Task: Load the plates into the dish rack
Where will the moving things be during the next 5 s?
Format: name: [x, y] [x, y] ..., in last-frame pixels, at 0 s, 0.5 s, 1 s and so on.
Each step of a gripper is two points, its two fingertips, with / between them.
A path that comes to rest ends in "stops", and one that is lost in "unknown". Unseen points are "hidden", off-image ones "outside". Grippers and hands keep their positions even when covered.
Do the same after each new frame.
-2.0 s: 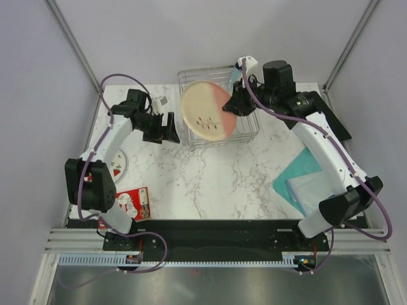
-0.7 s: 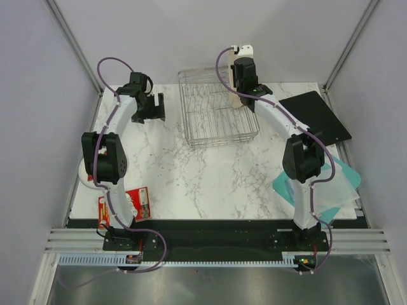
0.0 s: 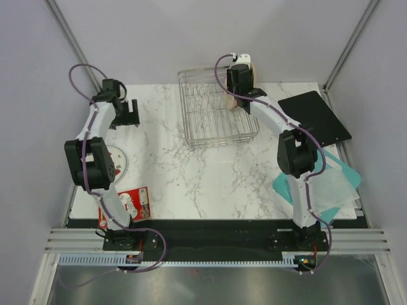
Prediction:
white watermelon-pattern plate: [104, 165] [105, 165] [113, 163] [125, 162] [125, 162] [125, 162] [127, 162] [135, 162] [143, 161] [164, 166] [177, 173]
robot's left gripper: [116, 128]/[136, 126] [114, 156]/[126, 157] [131, 161]/[140, 163] [160, 155]/[169, 158] [121, 140]/[132, 139] [103, 160]/[117, 158] [101, 169]/[112, 167] [113, 164]/[113, 164] [120, 161]/[120, 161] [142, 158]/[142, 158] [160, 166]/[160, 166]
robot's right gripper: [232, 85]/[244, 84] [233, 83]/[251, 81] [229, 96]/[246, 92] [228, 97]/[245, 93] [223, 101]/[240, 96] [220, 109]/[236, 105] [217, 111]/[232, 107] [196, 122]/[204, 115] [182, 128]/[187, 120] [195, 145]/[202, 137] [217, 177]/[229, 176]

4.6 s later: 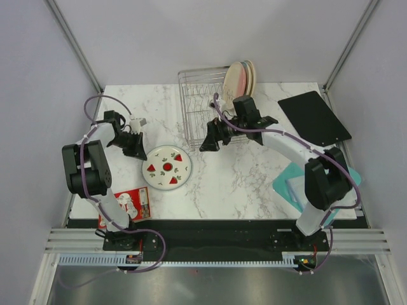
white watermelon-pattern plate: [167, 167] [179, 175] [190, 182] [190, 186] [192, 184] [192, 143] [213, 63] [224, 77] [226, 82] [225, 85] [225, 86]
robot's left gripper: [146, 159]/[146, 159] [163, 169]/[163, 169] [168, 176]/[168, 176] [169, 178]/[169, 178] [167, 178]/[170, 177] [138, 143]/[149, 144] [121, 149]/[141, 147] [118, 151]/[139, 148] [118, 154]/[139, 151] stops
robot's right gripper: [201, 149]/[209, 141] [218, 181]/[230, 183] [201, 176]/[210, 181] [198, 184]/[205, 188] [206, 188]/[207, 188] [204, 139]/[205, 138] [224, 69]/[226, 69] [234, 75]/[236, 75] [233, 79]/[234, 78] [231, 85]/[233, 84] [230, 83]/[237, 82]

